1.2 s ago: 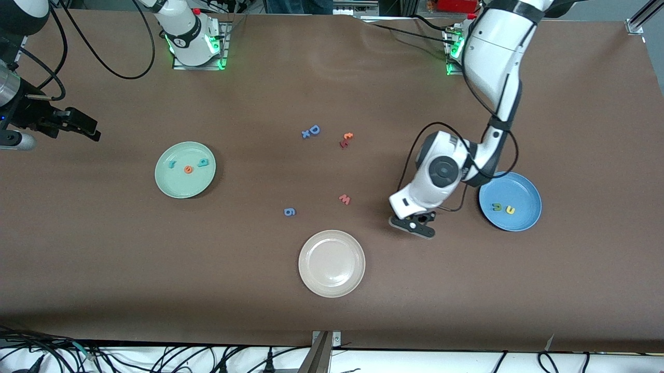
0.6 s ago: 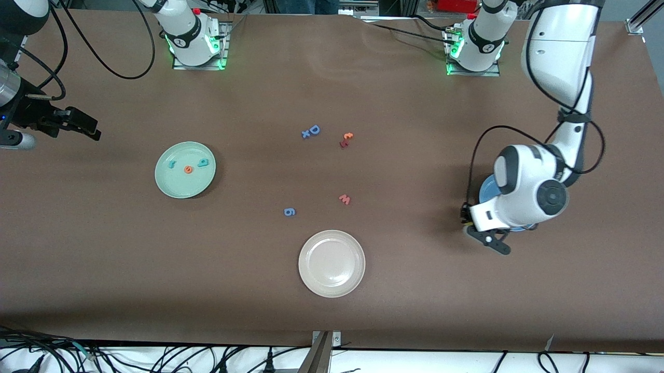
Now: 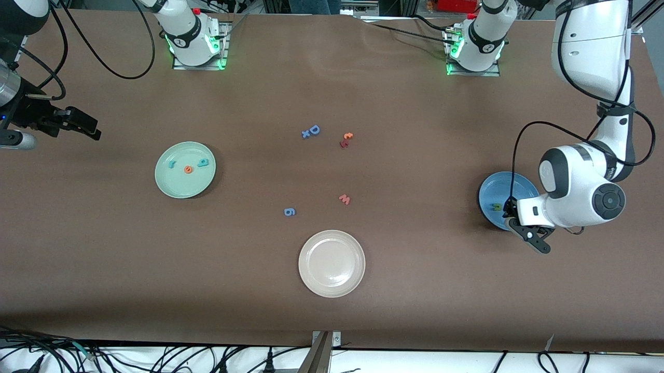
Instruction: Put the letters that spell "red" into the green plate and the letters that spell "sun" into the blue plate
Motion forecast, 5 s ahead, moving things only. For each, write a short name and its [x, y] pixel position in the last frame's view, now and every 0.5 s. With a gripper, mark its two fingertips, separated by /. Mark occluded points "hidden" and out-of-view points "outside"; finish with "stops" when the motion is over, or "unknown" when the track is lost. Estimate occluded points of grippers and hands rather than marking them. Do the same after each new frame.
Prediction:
robot's left gripper: [505, 215]/[511, 220] [506, 208]/[520, 219] [511, 207]/[535, 227] [527, 185]/[558, 202] [515, 176]/[552, 187] [514, 172]/[551, 182] [516, 175]/[553, 179] [547, 176]/[587, 177] [547, 173]/[588, 173] [547, 166]/[588, 167] [533, 144]/[573, 145]

